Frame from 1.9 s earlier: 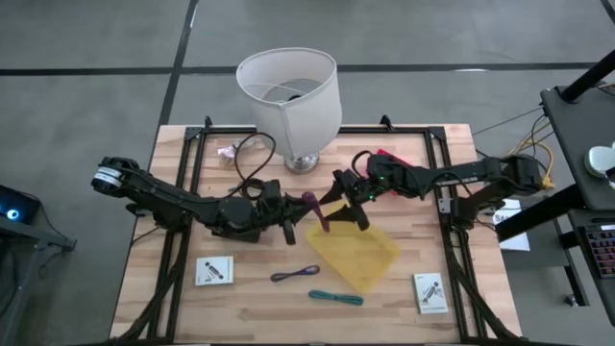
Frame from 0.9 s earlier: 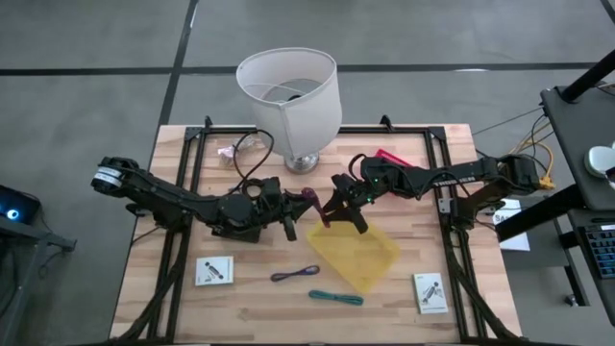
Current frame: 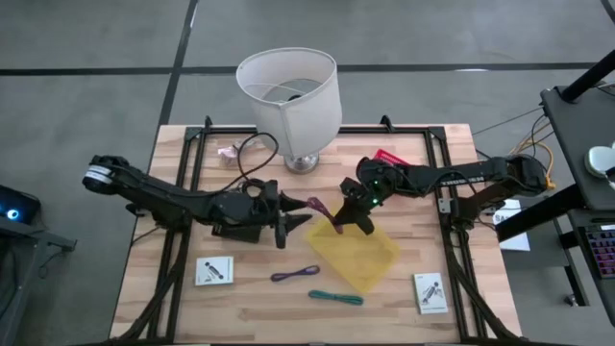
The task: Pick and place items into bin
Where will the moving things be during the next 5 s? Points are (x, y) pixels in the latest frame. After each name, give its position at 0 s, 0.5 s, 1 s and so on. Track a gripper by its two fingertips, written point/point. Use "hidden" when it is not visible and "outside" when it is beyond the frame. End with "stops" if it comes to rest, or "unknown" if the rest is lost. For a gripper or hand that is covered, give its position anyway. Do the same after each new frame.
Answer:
maroon bundled cable: (325, 213) (348, 215) (357, 223) (357, 227) (357, 232) stops
purple bundled cable: (295, 273) (295, 273) (295, 273) (295, 273) (295, 273) (295, 273) (295, 273) (295, 273) (296, 271) (295, 270) (298, 251)
robot's left gripper: (308, 203)/(311, 213) (301, 203)/(303, 214) (303, 206)/(306, 217) (303, 207)/(305, 218) (301, 234)/(301, 245) (296, 268)/(296, 278) (292, 270)/(292, 280) (290, 273)/(289, 283) (288, 274)/(288, 278) (287, 276)/(287, 276) (291, 257)/(291, 257)
robot's right gripper: (333, 223)/(333, 223) (358, 229)/(358, 228) (370, 236)/(370, 235) (367, 234)/(370, 230) (366, 233)/(369, 229) (364, 230)/(367, 225) (364, 230)/(367, 225) (364, 229)/(367, 225) (364, 229)/(366, 226) (362, 228)/(364, 226) (338, 225)/(339, 221)

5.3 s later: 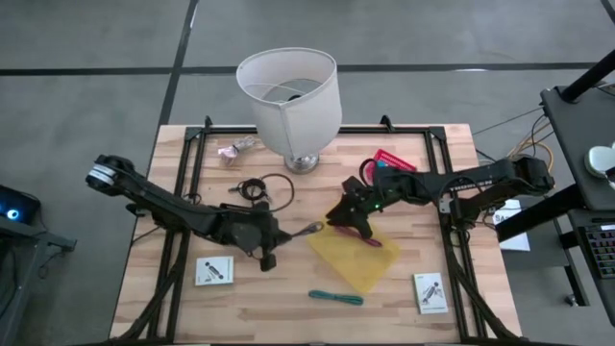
purple bundled cable: (302, 233) (306, 232) (309, 225) (310, 222) (313, 221) (324, 224) (336, 226) (345, 226) stops
robot's left gripper: (292, 238)/(293, 239) (297, 236)/(297, 236) (301, 229)/(301, 230) (302, 226)/(302, 227) (303, 225)/(303, 225) (303, 222)/(304, 224) (302, 220)/(304, 229) stops
robot's right gripper: (326, 223)/(325, 219) (324, 224)/(321, 211) (324, 225)/(321, 210) (323, 219)/(321, 209) (322, 216)/(321, 211) (322, 214)/(322, 214) (332, 220)/(332, 220) (353, 220)/(353, 220) (352, 222)/(353, 218) (343, 234)/(342, 226) (350, 269)/(347, 259)

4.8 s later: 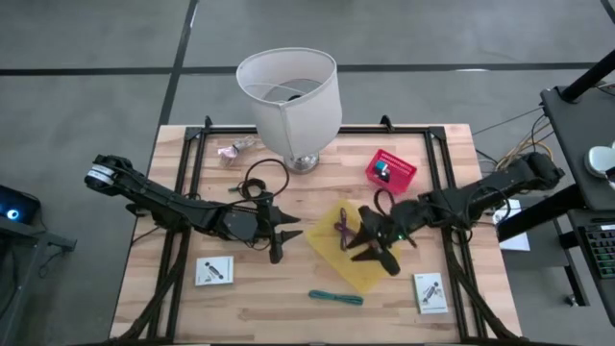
teal bundled cable: (335, 297) (335, 297) (335, 297) (335, 297) (336, 297) (338, 296) (341, 295) (339, 298) (335, 297) (329, 282) (333, 251)
robot's right gripper: (350, 259)/(347, 250) (344, 295)/(340, 283) (336, 312)/(332, 300) (338, 309)/(334, 298) (339, 302)/(337, 293) (350, 298)/(348, 291) (349, 295)/(349, 294) (347, 298)/(347, 298) (345, 297)/(345, 297) (339, 281)/(339, 281) (345, 252)/(345, 252)

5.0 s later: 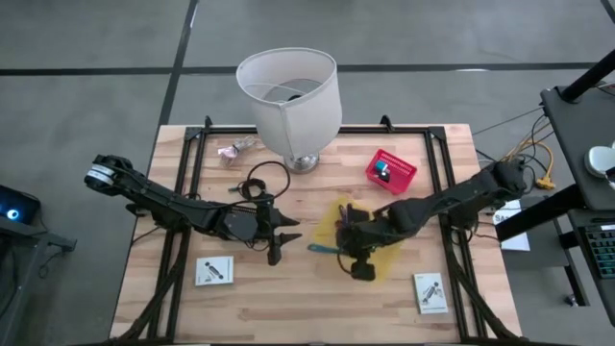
teal bundled cable: (333, 251) (345, 242) (355, 245) (355, 248) stops
black coiled cable: (252, 189) (252, 189) (252, 189) (252, 189) (252, 189) (252, 190) (253, 192) (252, 192) (249, 186) (246, 180) (247, 177)
robot's left gripper: (301, 224)/(303, 233) (299, 224)/(301, 234) (297, 224)/(299, 234) (265, 196)/(269, 204) (243, 177)/(249, 183) (243, 182)/(248, 188) (247, 185)/(252, 191) (249, 187)/(250, 187) (243, 182)/(244, 182) (240, 171)/(240, 171) (239, 166)/(239, 166)
robot's right gripper: (345, 252)/(345, 252) (358, 232)/(358, 232) (365, 239)/(369, 232) (362, 237)/(369, 228) (360, 229)/(367, 219) stops

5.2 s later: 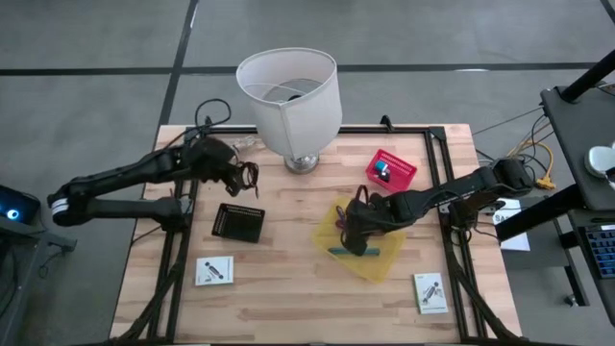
black coiled cable: (248, 177) (258, 180) (275, 186) (293, 193) (298, 193) (298, 192) (301, 196) (328, 208) (348, 219) (350, 240) (351, 252)
robot's left gripper: (242, 167)/(242, 167) (254, 170)/(254, 171) (276, 178)/(276, 178) (291, 183)/(291, 183) (296, 183)/(296, 183) (296, 183)/(296, 183) (296, 185)/(297, 187) (282, 197)/(284, 206) (274, 208)/(276, 216) (272, 214)/(273, 223) (247, 244)/(247, 253)
robot's right gripper: (350, 232)/(356, 222) (307, 227)/(310, 215) (302, 210)/(309, 200) (300, 202)/(310, 192) (301, 197)/(310, 189) (302, 195)/(308, 190) (304, 192)/(304, 192) (332, 216)/(333, 215) (356, 217)/(357, 217) (357, 236)/(361, 230) (357, 238)/(361, 231)

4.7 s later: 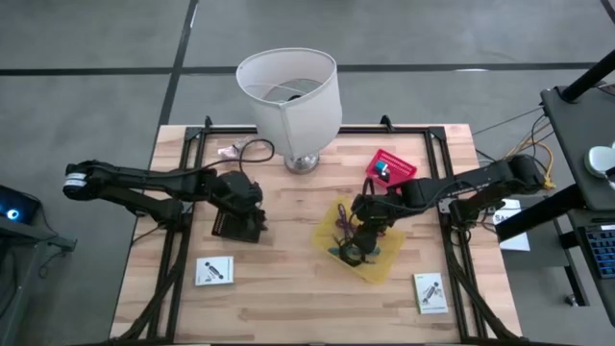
small white product box: (214, 271) (214, 271) (214, 271) (214, 271) (215, 271) (217, 270) (220, 269) (223, 268) (228, 258) (237, 234) (242, 224)
robot's left gripper: (268, 220)/(268, 228) (233, 259)/(233, 268) (212, 284)/(211, 295) (208, 290)/(206, 301) (210, 288)/(209, 299) (211, 288)/(210, 296) (210, 291)/(210, 292) (208, 297)/(208, 297) (228, 276)/(228, 276) (233, 246)/(233, 246) (235, 233)/(235, 233)

